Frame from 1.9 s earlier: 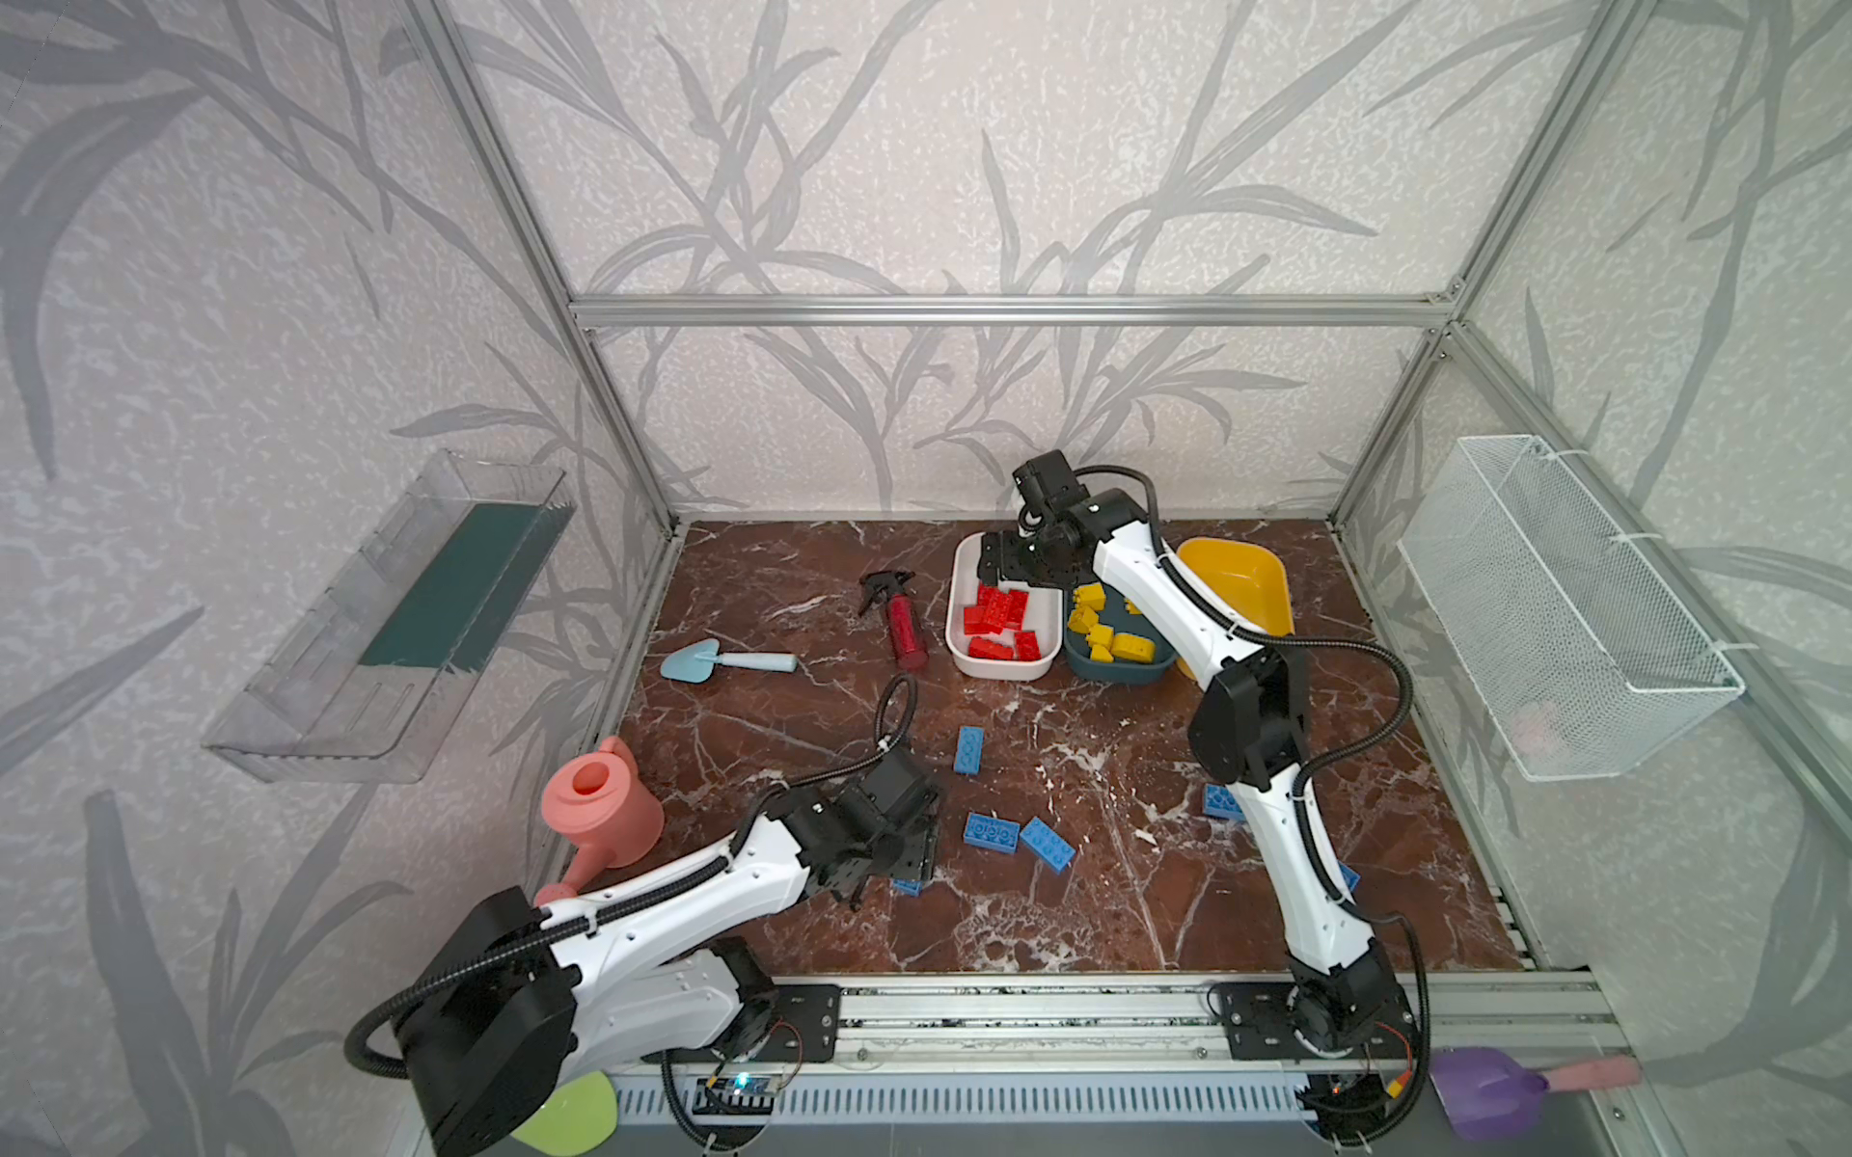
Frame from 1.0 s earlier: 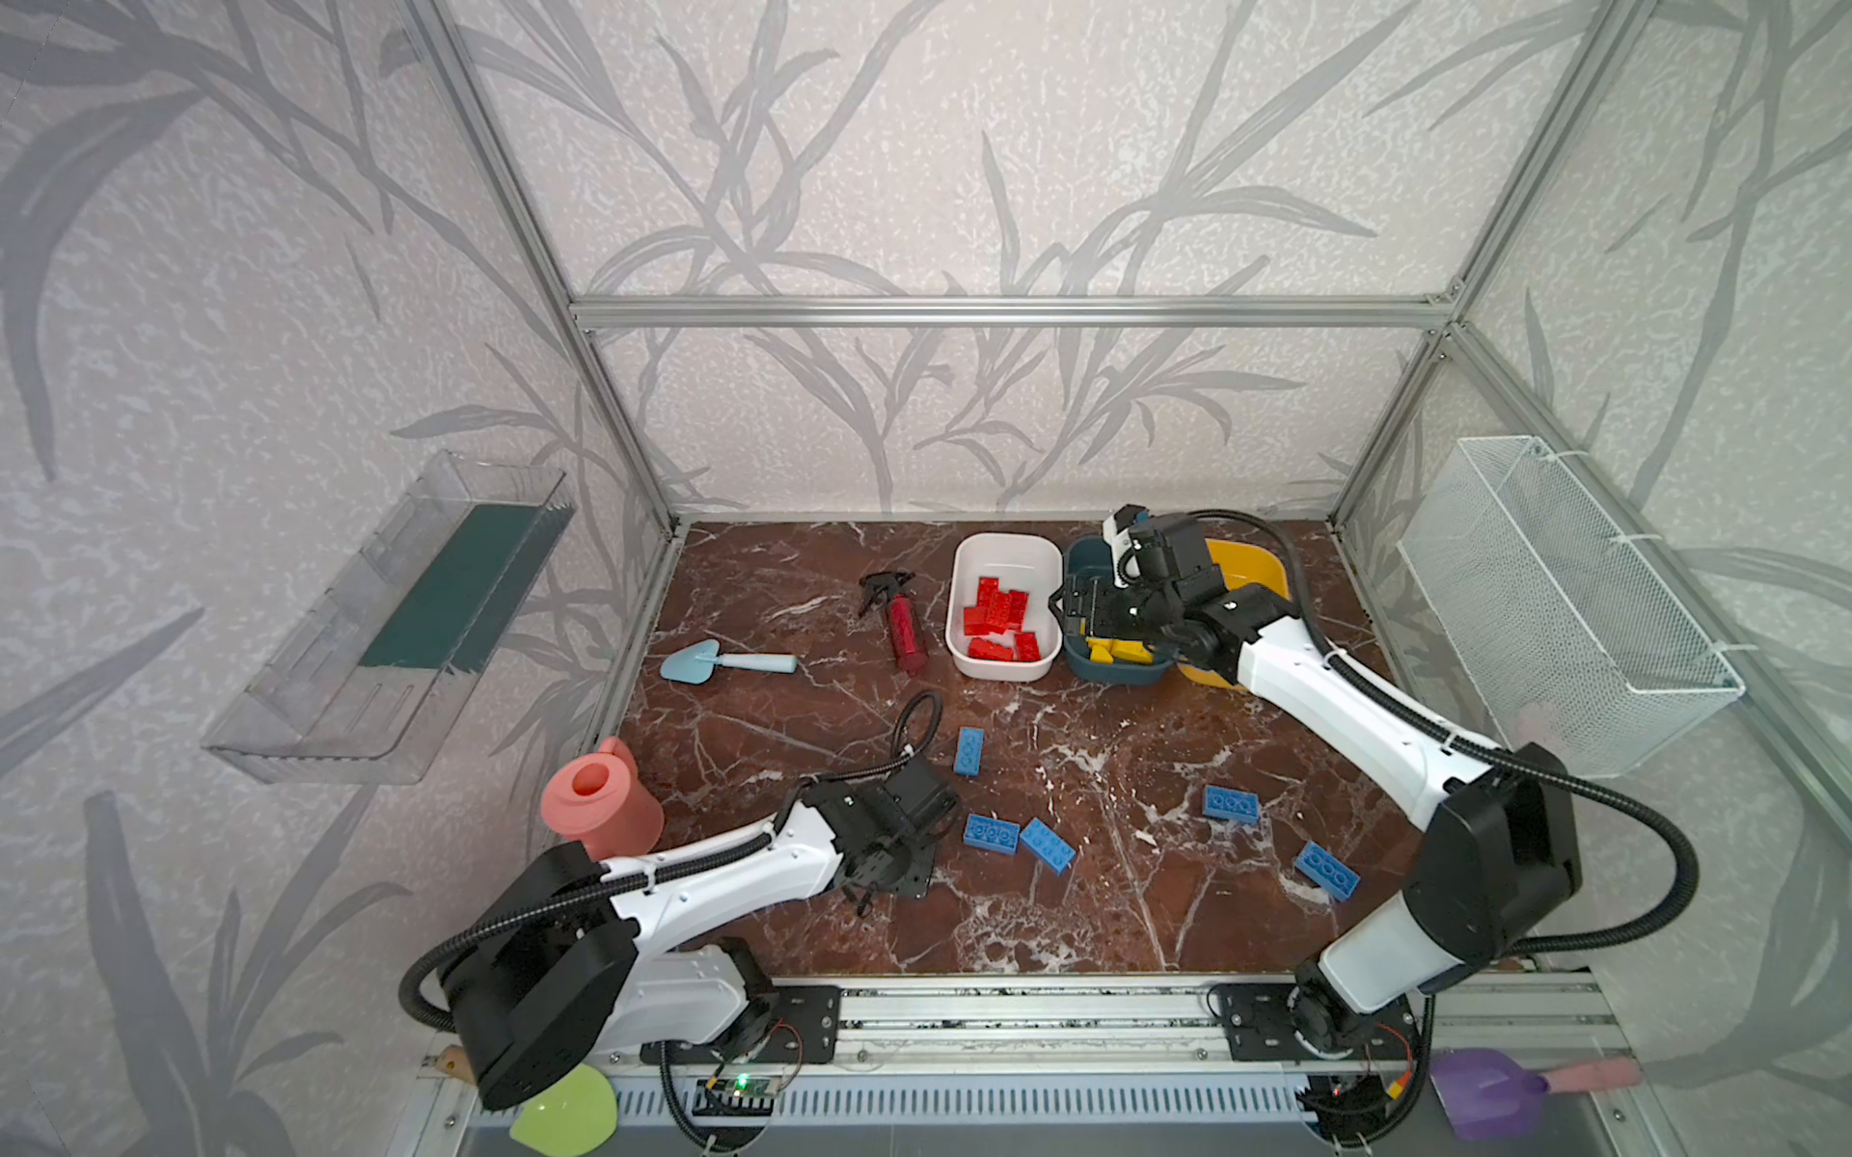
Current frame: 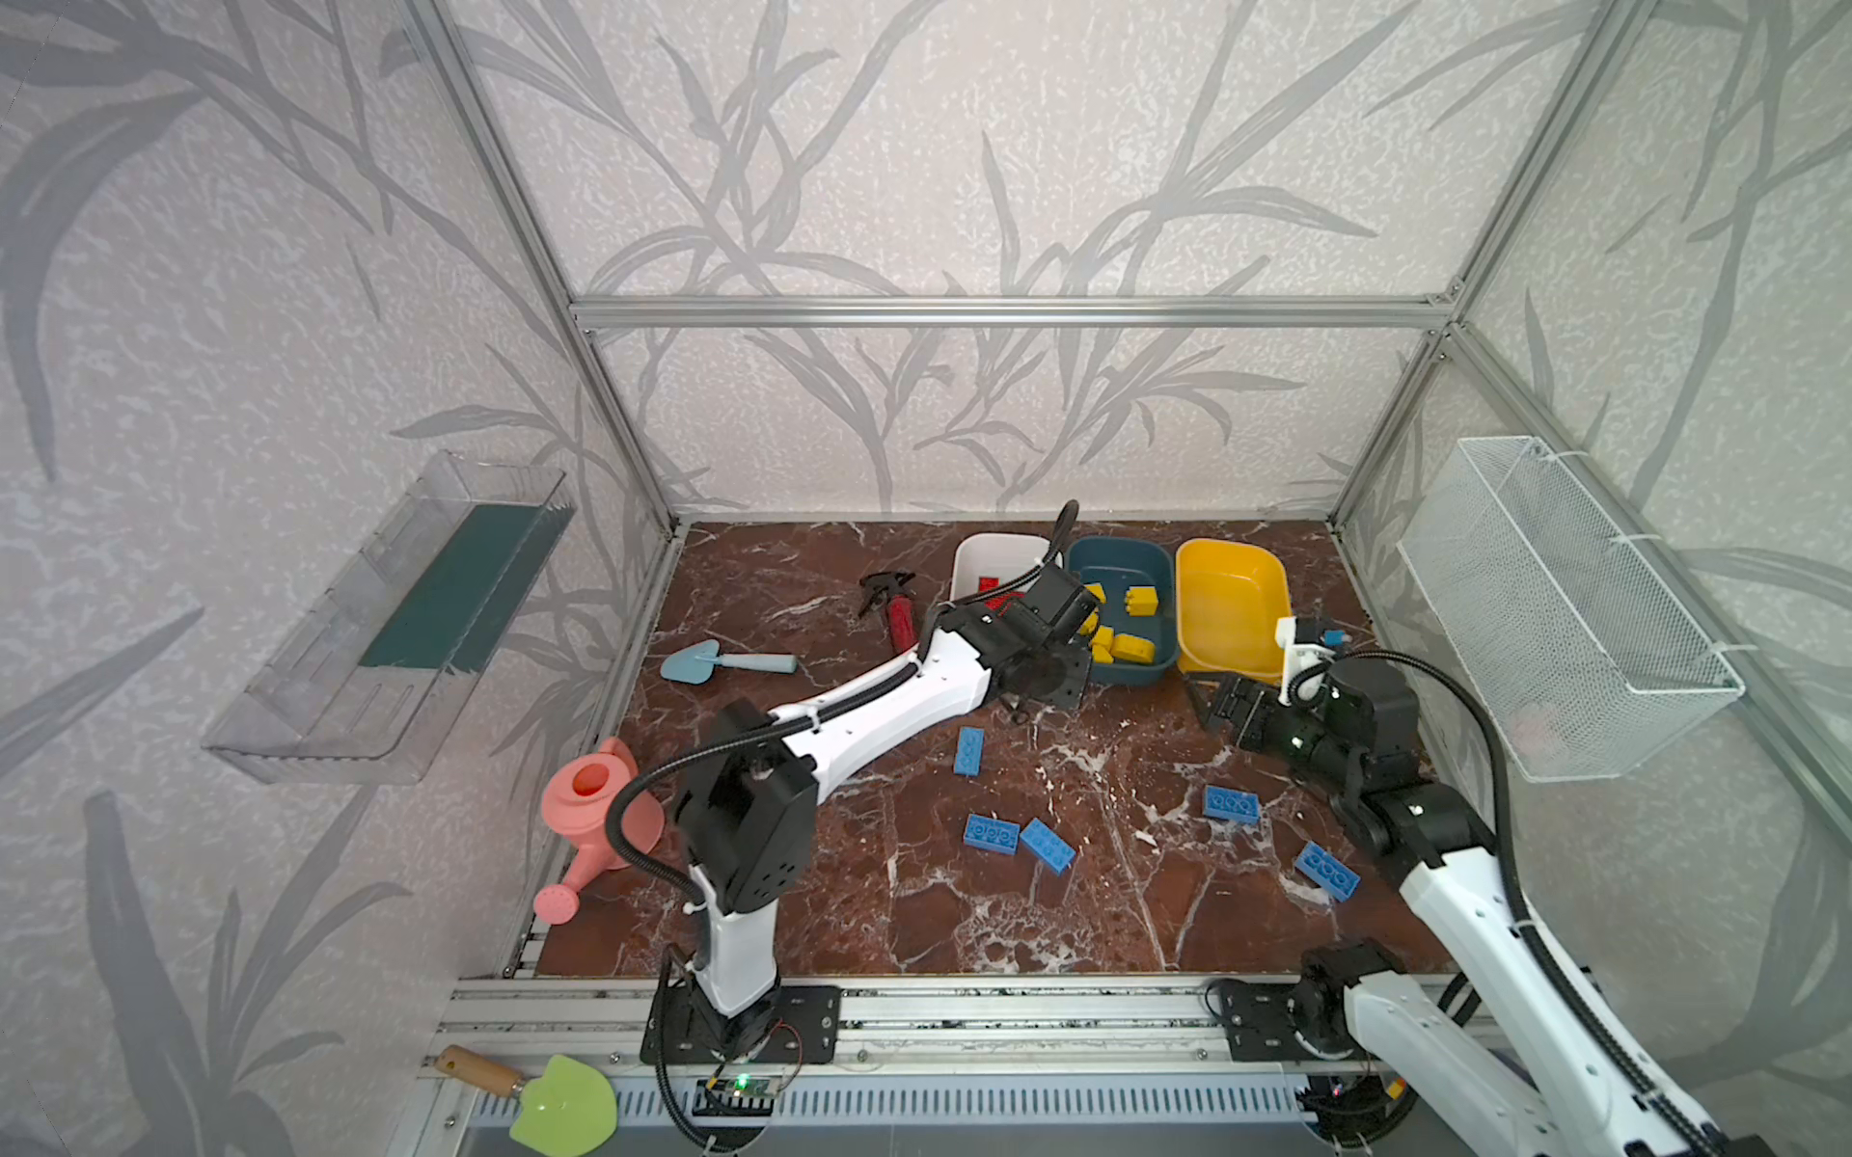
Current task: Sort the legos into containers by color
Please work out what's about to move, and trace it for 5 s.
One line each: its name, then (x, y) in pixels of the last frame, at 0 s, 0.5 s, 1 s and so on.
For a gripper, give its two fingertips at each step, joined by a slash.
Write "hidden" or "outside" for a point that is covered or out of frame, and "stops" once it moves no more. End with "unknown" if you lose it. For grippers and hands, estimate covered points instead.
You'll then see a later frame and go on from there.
small blue lego brick: hidden (1189, 573) (1210, 587) (1227, 651) stops
robot's left gripper: (1052, 674)/(1074, 680) (1175, 593)/(1194, 598) (1206, 607)/(1222, 609) (1210, 607)/(1241, 611) (1160, 590)/(1202, 596) (1063, 593)/(1119, 607) (981, 666)/(1044, 679) (939, 701)/(1003, 710) (897, 728)/(963, 733) (877, 759)/(943, 763) (881, 766)/(946, 772)
robot's right gripper: (1185, 677)/(1234, 692) (1187, 716)/(1233, 725) (1179, 721)/(1222, 730) (1192, 731)/(1242, 747) (1218, 759)/(1279, 787) (1202, 781)/(1268, 804) (1198, 795)/(1254, 812) (1194, 795)/(1242, 807) (1186, 693)/(1234, 705) (1213, 607)/(1257, 626) (1211, 611)/(1254, 628)

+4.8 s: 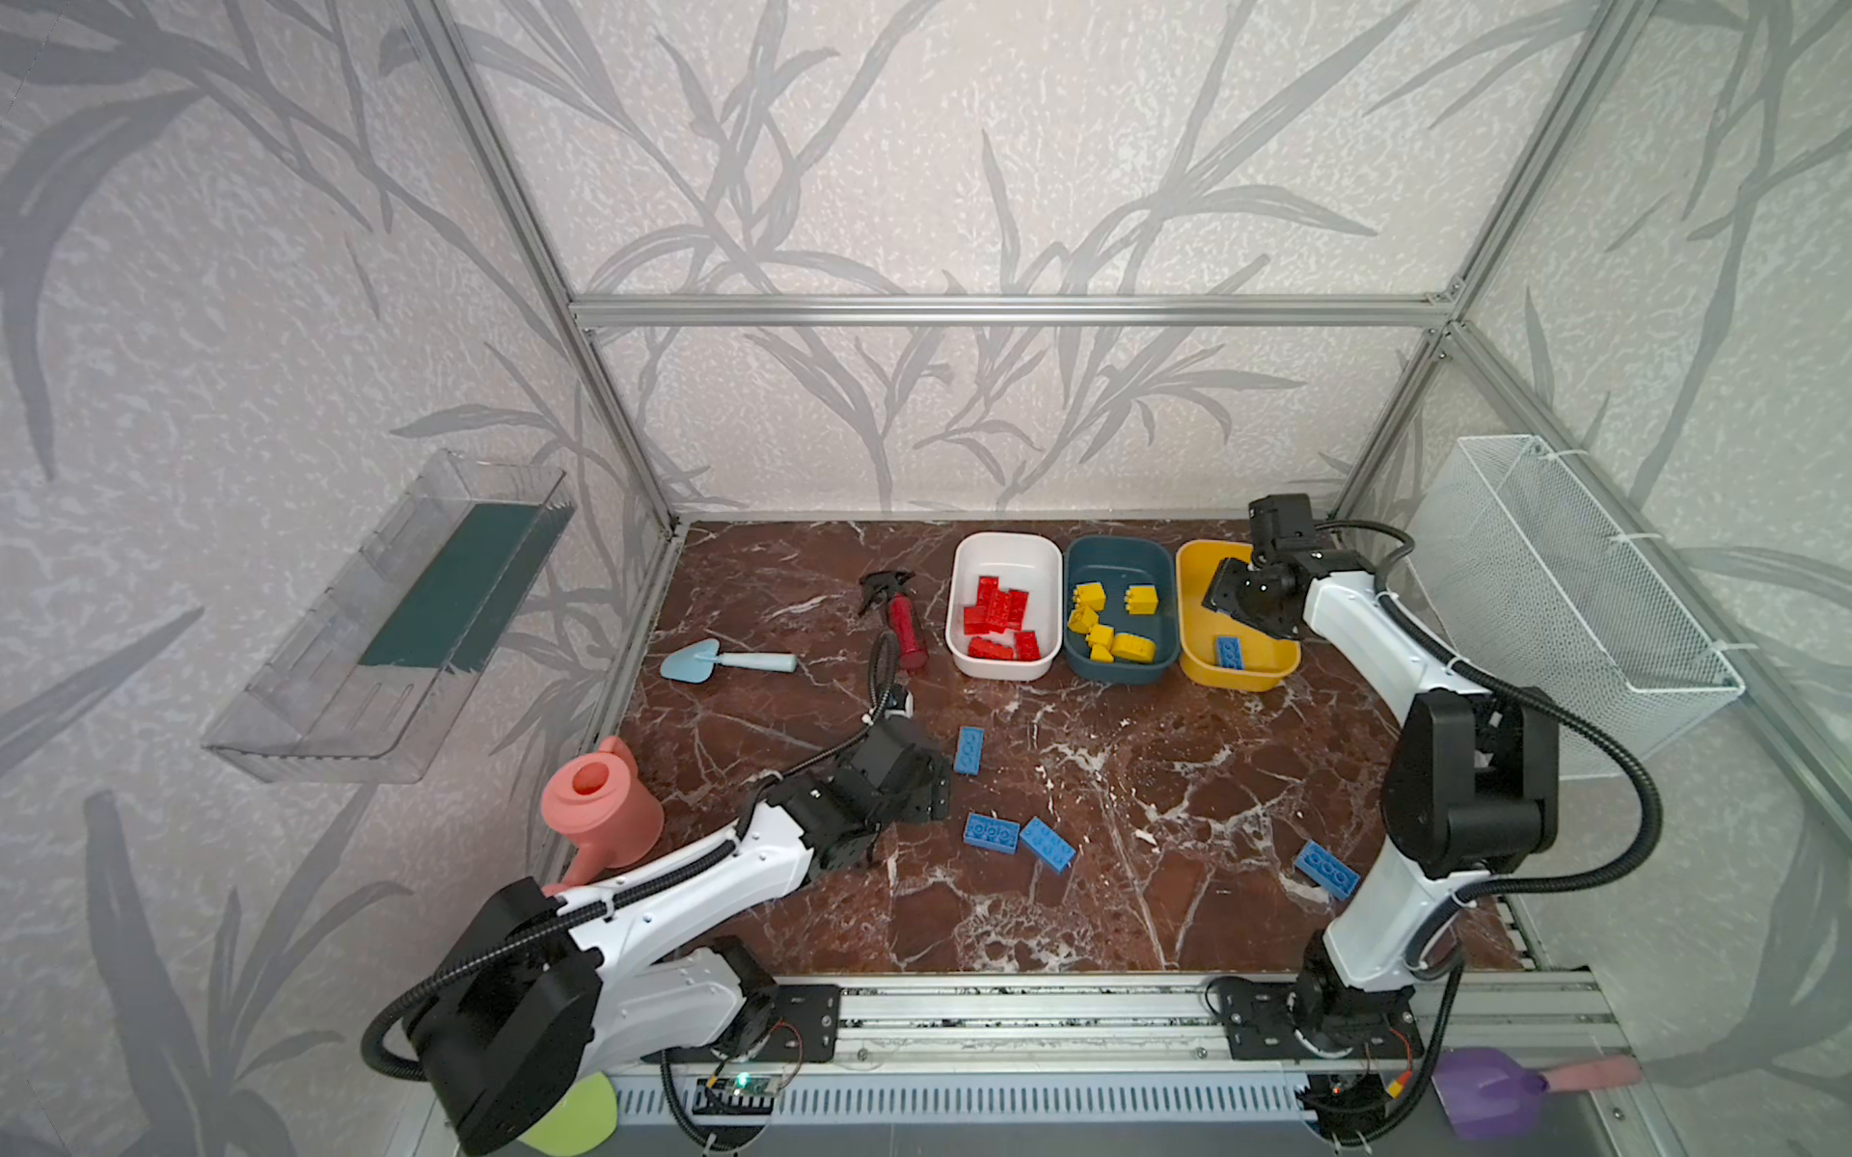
blue lego brick: (969, 749) (969, 749) (969, 749) (969, 749) hidden hidden hidden hidden (1209, 593) (1230, 605) hidden
robot's left gripper: (877, 767)/(942, 773) (881, 769)/(946, 776) (905, 745)/(968, 754) (931, 744)/(985, 750) (953, 748)/(979, 749) (968, 731)/(988, 733) (1043, 629)/(1063, 631) (1138, 582)/(1156, 585) (1210, 601)/(1226, 603) (1221, 605)/(1239, 606) (1194, 598)/(1231, 601)
robot's right gripper: (1212, 595)/(1254, 613) (1209, 602)/(1256, 621) (1198, 593)/(1252, 619) (1160, 641)/(1213, 660) (1163, 677)/(1216, 694) (1156, 694)/(1205, 709) (1153, 684)/(1194, 687) (1160, 699)/(1199, 701) stops

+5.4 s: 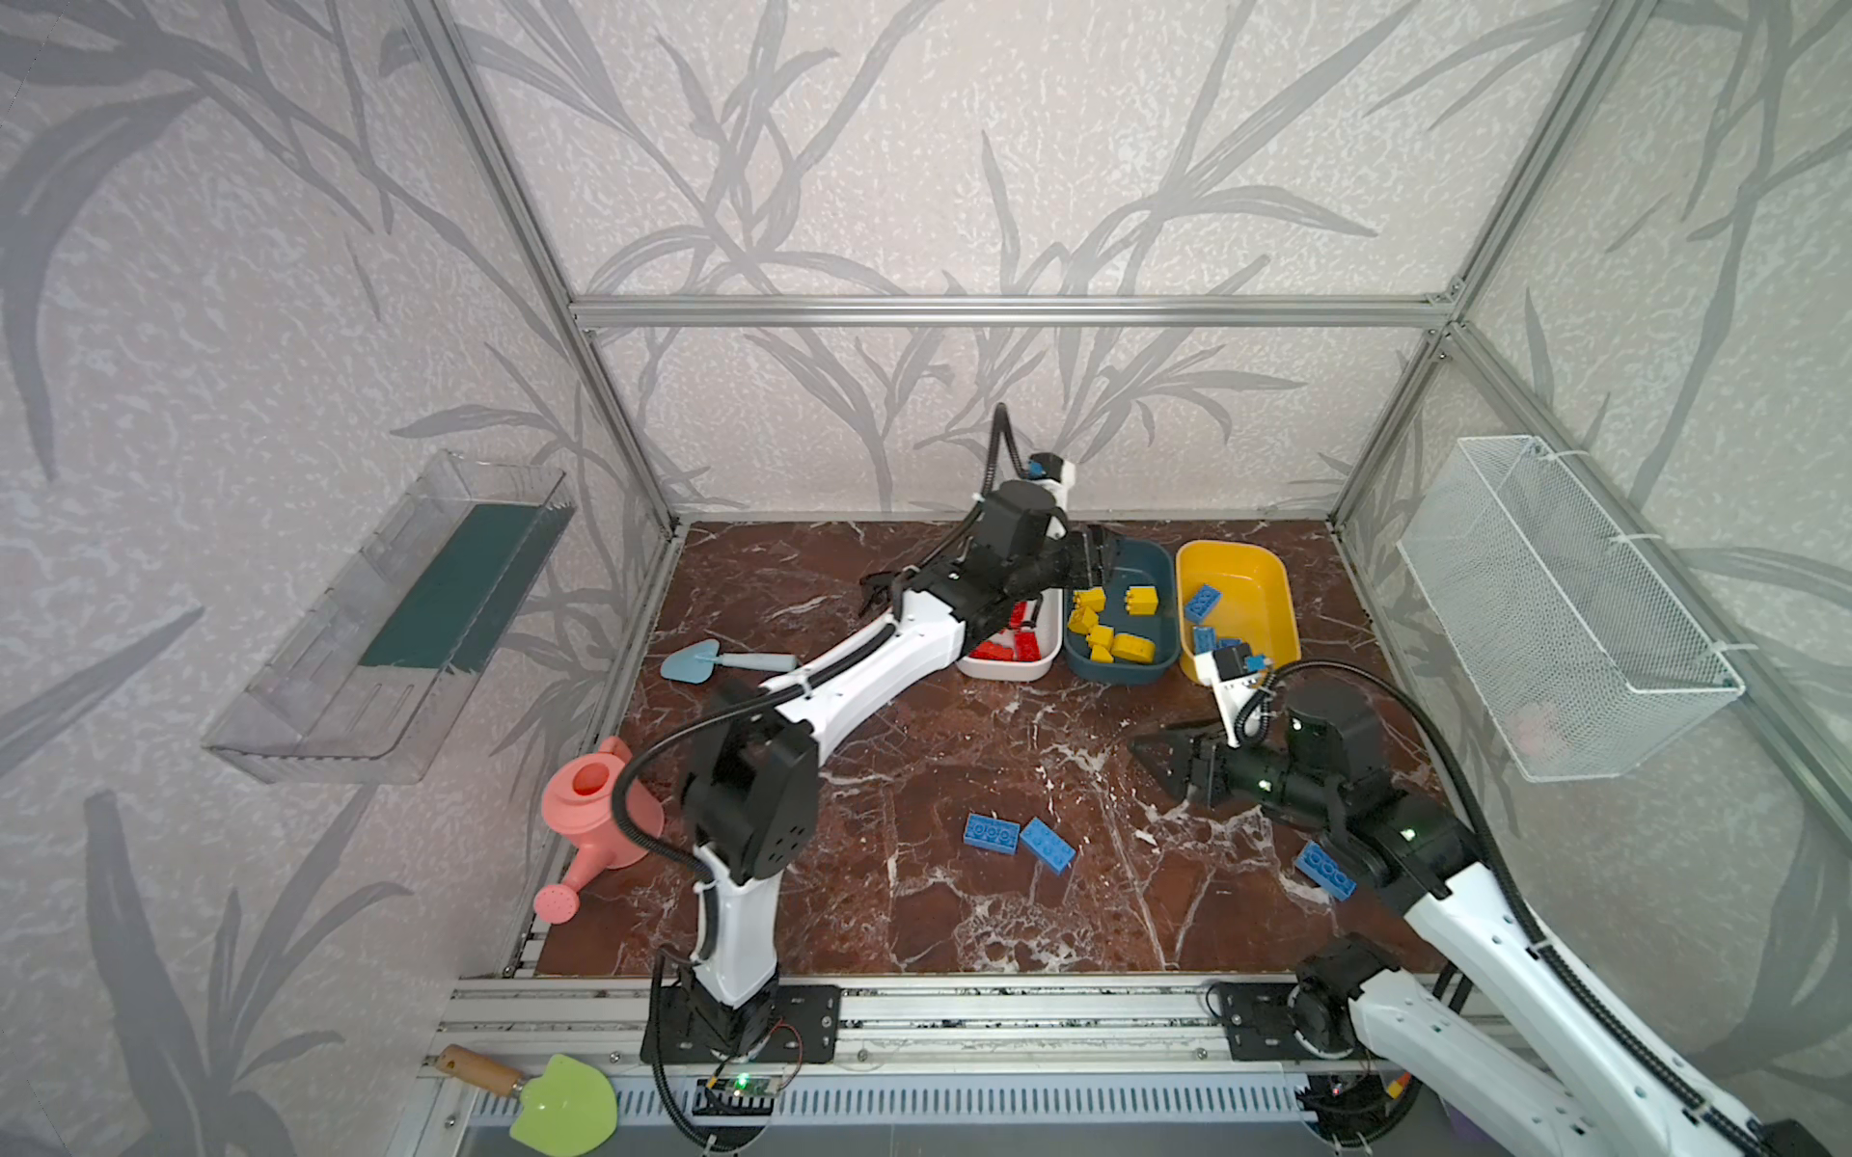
blue lego brick: (1047, 845) (1047, 845) (1046, 843) (1045, 840) (1048, 826) (1100, 756) (1188, 672) (1221, 633) hidden (1244, 654) (1244, 656)
robot's left gripper: (1081, 541)/(1125, 542) (931, 633)/(996, 633) (855, 707)/(925, 699) (840, 730)/(908, 720) (837, 740)/(904, 728) (867, 740)/(933, 731) (896, 740)/(961, 736) (907, 758)/(972, 759) (911, 777)/(976, 784) (919, 798)/(983, 812) (954, 812)/(1014, 834)
robot's right gripper: (1128, 743)/(1164, 731) (1049, 820)/(1087, 787) (1031, 861)/(1065, 815) (1036, 865)/(1061, 831) (1045, 842)/(1061, 823) (1092, 760)/(1112, 748) (1183, 674)/(1206, 676) (1217, 619)/(1238, 626) (1207, 611)/(1227, 618) (1192, 603)/(1237, 618) (1160, 596)/(1219, 609)

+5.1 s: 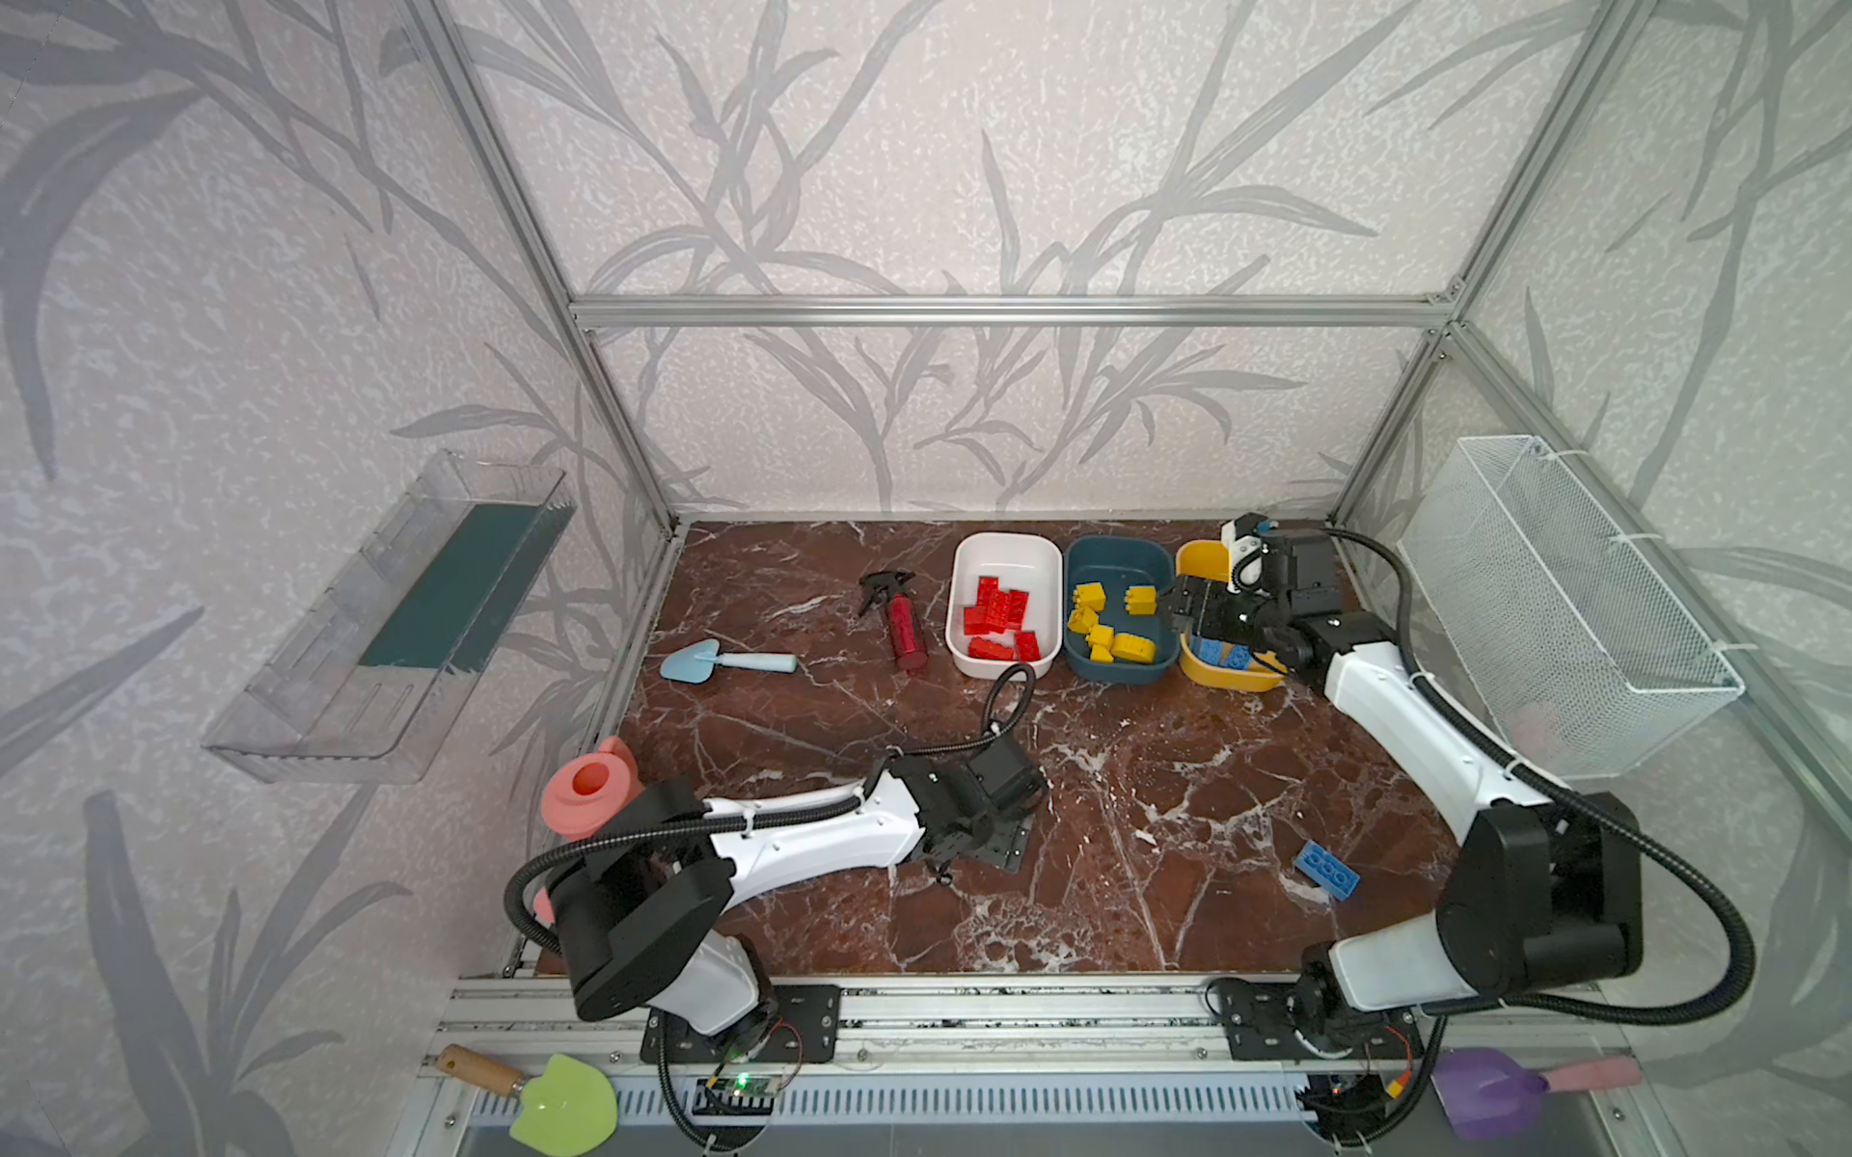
robot's left gripper: (955, 816)/(1015, 837) (962, 827)/(1020, 848) (973, 825)/(1017, 840) (1028, 748)/(1072, 761) (1118, 669)/(1160, 678) (1202, 621)/(1241, 626) (1210, 621)/(1246, 619) (1195, 620)/(1244, 619) (1147, 587)/(1205, 590) (1061, 629)/(1120, 633) (1042, 640)/(1101, 646)
robot's right gripper: (1157, 596)/(1216, 608) (1140, 604)/(1200, 610) (1137, 607)/(1197, 612) (1155, 624)/(1214, 630) (1170, 624)/(1228, 626) (1157, 637)/(1217, 629) (1151, 645)/(1212, 633) (1160, 653)/(1226, 646) (1248, 658)/(1323, 685) (1283, 721)/(1349, 778) (1298, 779)/(1364, 840)

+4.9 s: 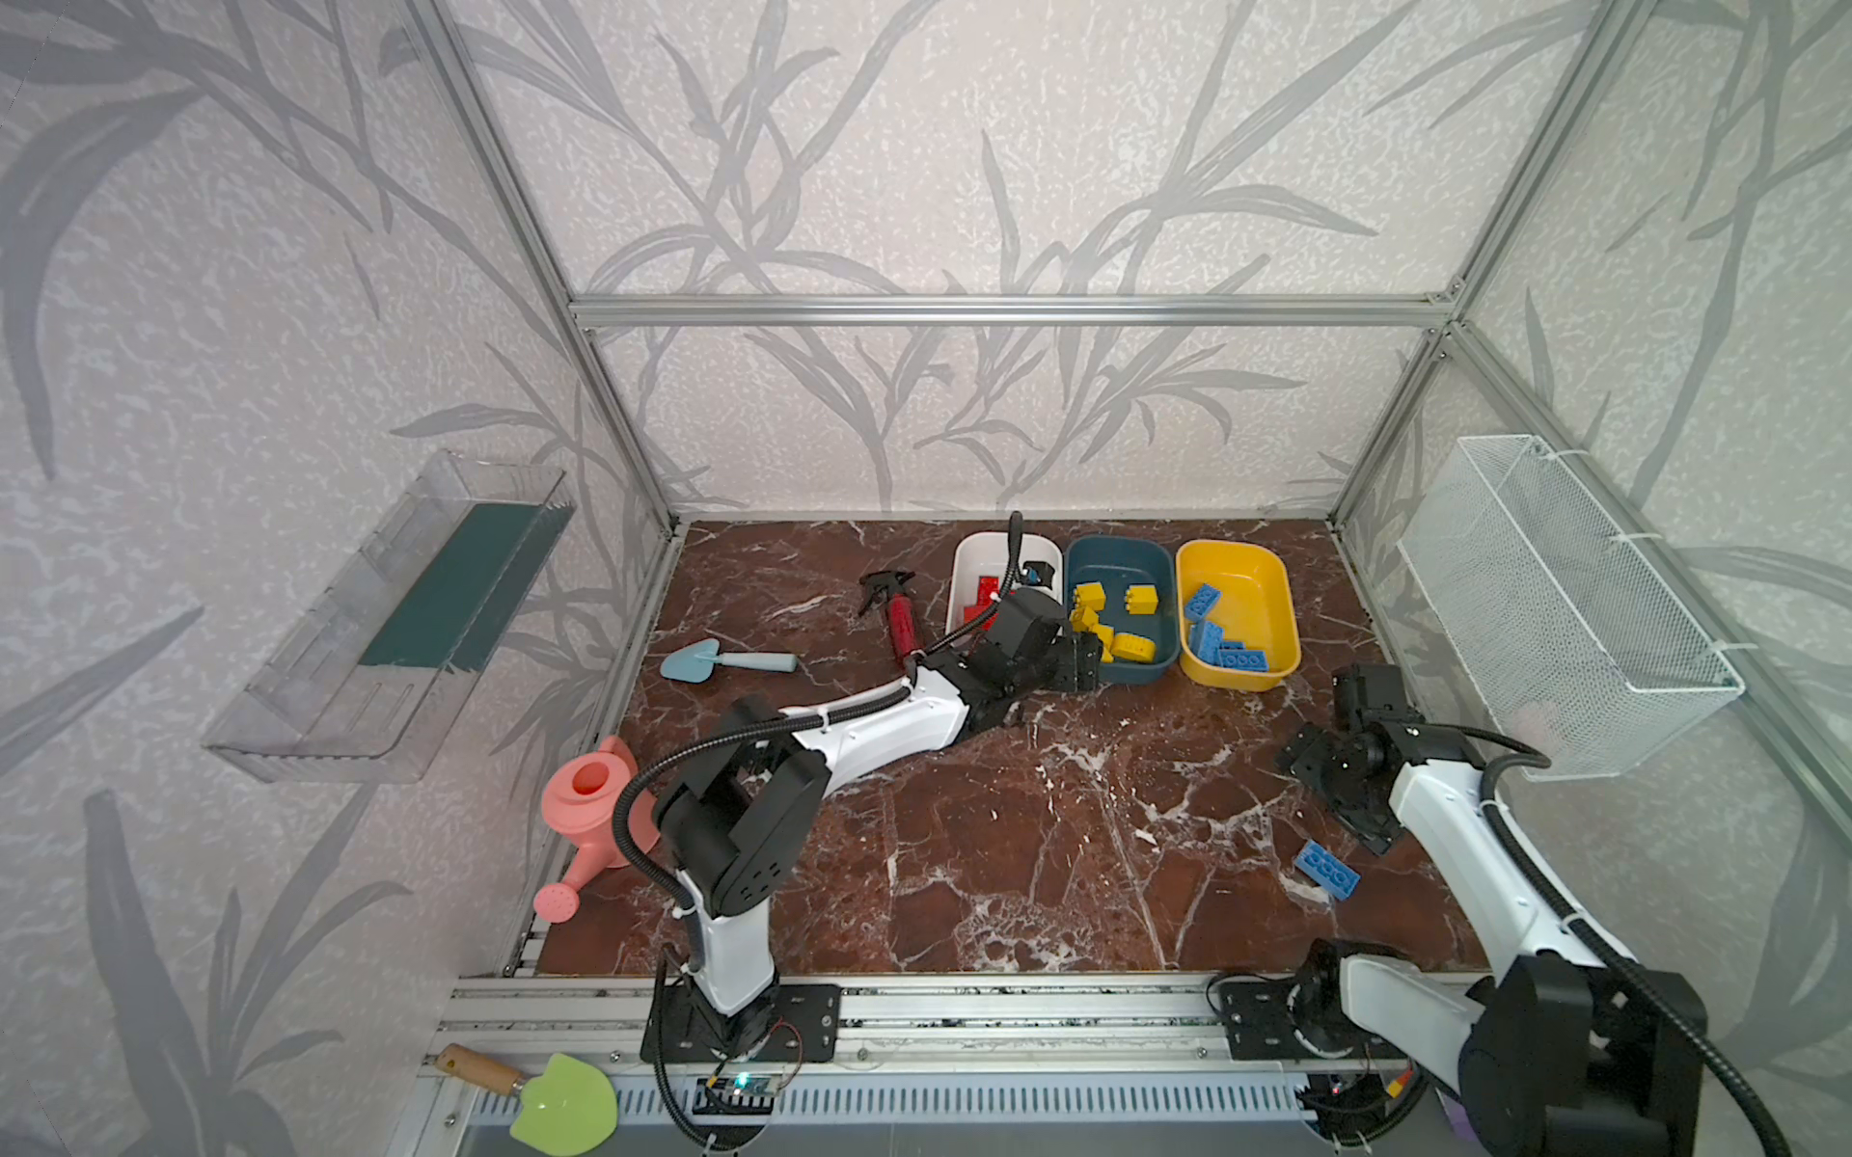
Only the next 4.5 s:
blue lego brick: (1325, 868) (1317, 864) (1290, 851) (1262, 835) (1254, 794) (1234, 672) (1214, 608) stops
robot's left gripper: (1041, 641)/(1101, 648) (1045, 643)/(1103, 649) (1045, 644)/(1103, 651) (1045, 644)/(1103, 651) (1040, 640)/(1099, 647) (979, 626)/(1042, 627) (895, 662)/(964, 655) (812, 681)/(885, 661) (728, 685)/(804, 663) (713, 691)/(784, 675)
robot's right gripper: (1294, 768)/(1360, 827) (1280, 825)/(1344, 888) (1239, 805)/(1304, 859) (1227, 809)/(1282, 848) (1229, 795)/(1275, 826) (1218, 629)/(1259, 657) (1199, 574)/(1238, 596) (1191, 556)/(1251, 582) (1208, 649)/(1278, 656) (1195, 689)/(1264, 687)

